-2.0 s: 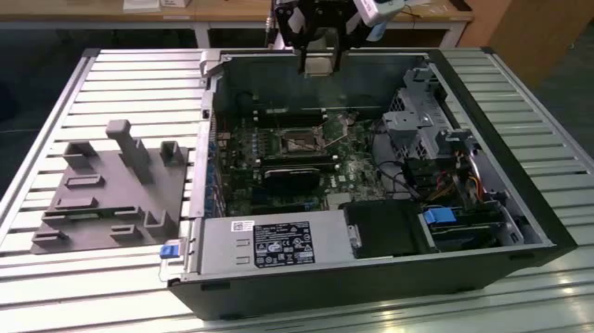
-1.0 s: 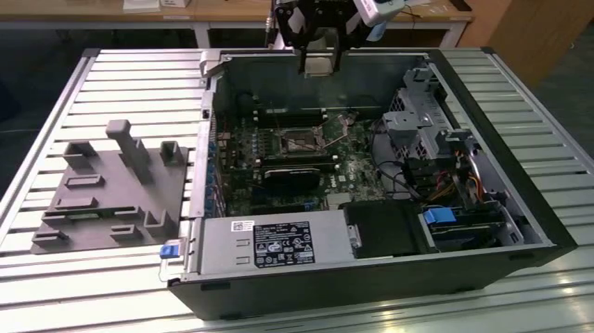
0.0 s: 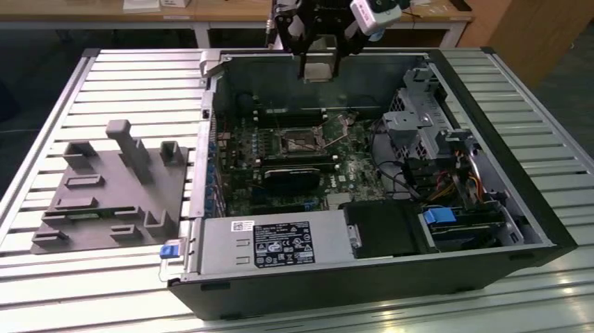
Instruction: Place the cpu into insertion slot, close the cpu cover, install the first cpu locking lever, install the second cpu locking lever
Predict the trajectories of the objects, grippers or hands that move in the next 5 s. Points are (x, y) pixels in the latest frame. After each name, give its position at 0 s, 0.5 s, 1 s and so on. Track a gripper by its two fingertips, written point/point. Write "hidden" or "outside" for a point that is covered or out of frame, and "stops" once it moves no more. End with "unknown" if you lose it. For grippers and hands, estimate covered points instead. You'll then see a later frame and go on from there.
silver cpu chip: (317, 71) (317, 75) (317, 79) (316, 82) (316, 85) (316, 87) (316, 89) (316, 91) (316, 92) stops
gripper: (331, 80)/(304, 80) (330, 83)/(303, 83) (330, 86)/(303, 86) (329, 89)/(303, 89) (328, 92)/(303, 92) (328, 94)/(302, 94) (328, 96)/(302, 96) (327, 98)/(302, 98) (327, 100)/(302, 99) (328, 102)/(303, 100) (328, 105)/(303, 102)

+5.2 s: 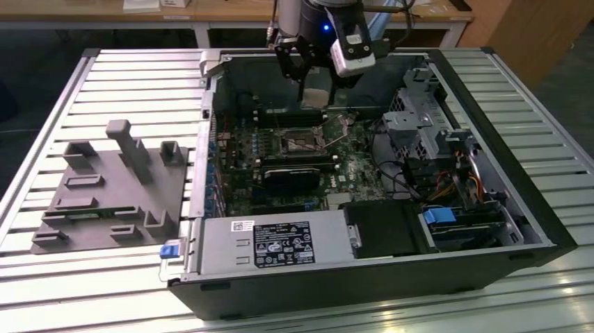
silver cpu chip: (316, 98) (316, 101) (316, 104) (316, 106) (316, 108) (316, 110) (316, 112) (316, 114) (316, 116) stops
gripper: (328, 106)/(304, 102) (329, 109)/(304, 104) (329, 112)/(305, 105) (329, 115)/(306, 107) (329, 118)/(307, 108) (329, 121)/(308, 110) (329, 123)/(310, 111) (328, 126)/(311, 113) (328, 128)/(312, 114) (327, 131)/(313, 116) (327, 133)/(314, 117)

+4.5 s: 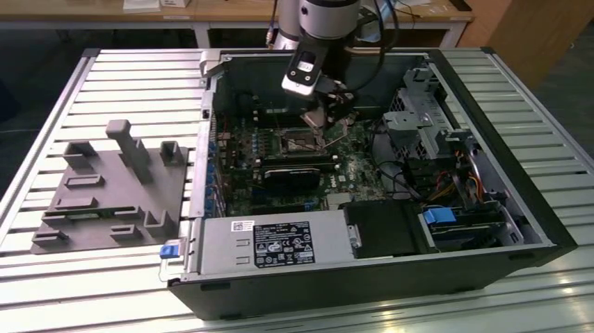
silver cpu chip: (316, 118) (316, 120) (316, 121) (316, 123) (315, 124) (314, 125) (314, 125) (312, 127) (310, 128) (307, 129) (305, 130)
gripper: (327, 131)/(313, 116) (327, 133)/(314, 117) (326, 135)/(316, 119) (326, 137)/(317, 120) (325, 139)/(318, 122) (324, 140)/(319, 123) (321, 141)/(317, 124) (319, 142)/(315, 125) (316, 142)/(311, 125) (314, 143)/(309, 126) (310, 143)/(306, 126)

